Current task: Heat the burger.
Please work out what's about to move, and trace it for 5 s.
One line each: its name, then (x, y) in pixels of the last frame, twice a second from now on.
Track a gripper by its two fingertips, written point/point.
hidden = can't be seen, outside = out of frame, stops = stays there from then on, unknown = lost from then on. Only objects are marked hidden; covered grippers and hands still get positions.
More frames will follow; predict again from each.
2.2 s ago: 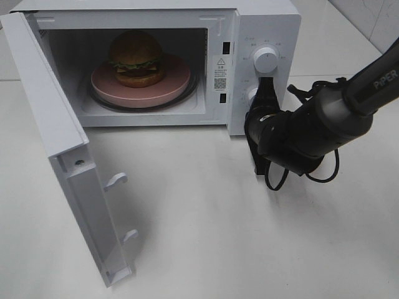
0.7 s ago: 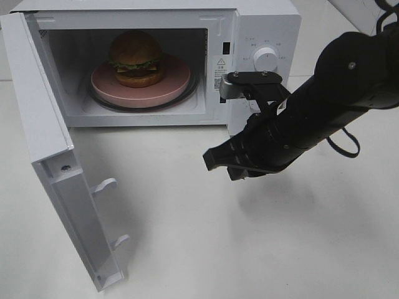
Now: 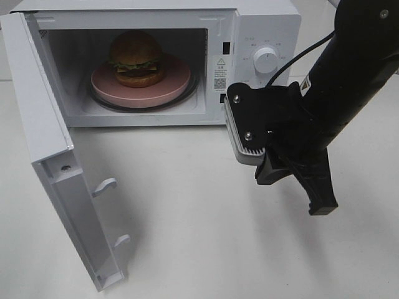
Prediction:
burger: (137, 59) (137, 59) (137, 59) (137, 59) (137, 59) (137, 59) (137, 59) (137, 59) (140, 58) (138, 62) (148, 71)
pink plate: (141, 81) (141, 81) (141, 81) (141, 81) (141, 81) (141, 81) (141, 81) (141, 81) (144, 80) (142, 86) (152, 97)
right gripper: (258, 182)/(264, 141) (258, 167)/(264, 124) (243, 151)/(247, 109) (204, 134)/(205, 97) (174, 126)/(174, 90) (158, 120)/(157, 86) (150, 115)/(149, 84) (149, 111)/(148, 86) (149, 103)/(149, 96) (149, 108)/(149, 102) (162, 119)/(162, 113)

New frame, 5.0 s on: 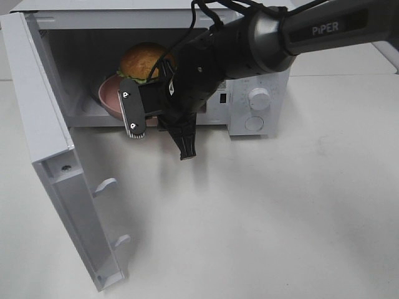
burger: (148, 71) (144, 76) (153, 87) (166, 88) (198, 99) (236, 111) (301, 105) (372, 103) hidden hidden hidden
pink plate: (152, 97) (150, 103) (161, 115) (176, 120) (208, 135) (247, 150) (312, 147) (374, 139) (396, 131) hidden hidden
right gripper: (162, 119)/(162, 113) (171, 128)/(171, 121) (189, 138)/(189, 131) (211, 146)/(211, 139) (243, 173)/(242, 166) (281, 200)/(278, 194) (348, 195)/(346, 188) outside outside outside outside

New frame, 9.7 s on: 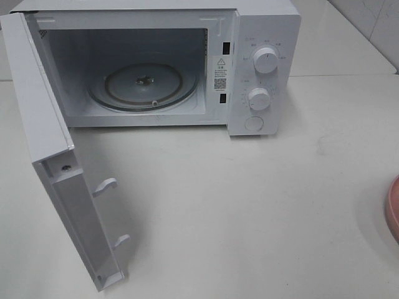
white microwave door: (58, 148) (58, 148) (58, 148) (58, 148) (58, 148) (58, 148) (58, 148) (58, 148) (60, 147) (91, 118) (130, 80)
left gripper: outside outside outside outside outside outside outside outside (21, 93)/(24, 98) (52, 88)/(55, 94) (103, 78)/(105, 84)

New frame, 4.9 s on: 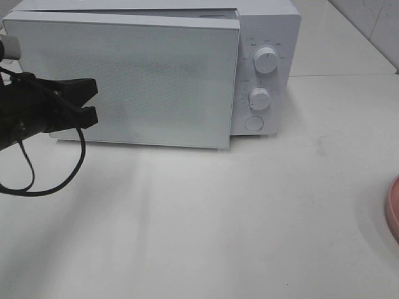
left gripper: (94, 82)/(96, 88) (139, 64)/(142, 69) (173, 49)/(176, 54) (198, 52)/(201, 57) (210, 68)/(213, 73) (199, 85)/(210, 90) (97, 106)/(144, 114) (8, 118)/(64, 125) outside outside outside

